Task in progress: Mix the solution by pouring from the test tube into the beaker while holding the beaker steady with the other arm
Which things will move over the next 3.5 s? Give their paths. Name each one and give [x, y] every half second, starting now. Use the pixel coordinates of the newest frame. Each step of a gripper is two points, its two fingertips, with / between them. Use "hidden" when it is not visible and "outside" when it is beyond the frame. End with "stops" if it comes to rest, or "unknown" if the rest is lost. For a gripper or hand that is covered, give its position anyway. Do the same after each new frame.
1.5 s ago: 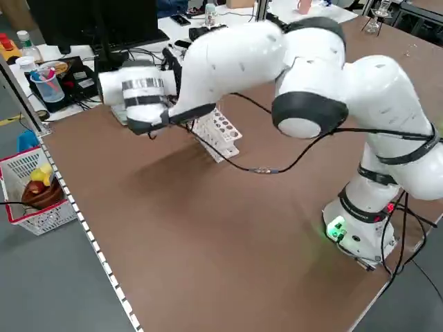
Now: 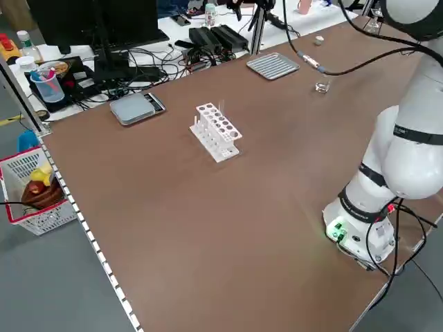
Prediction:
black robot gripper: [239, 20]/[265, 17] [234, 21]/[260, 18] [229, 22]/[255, 19] outside outside outside outside [242, 11]/[266, 7]

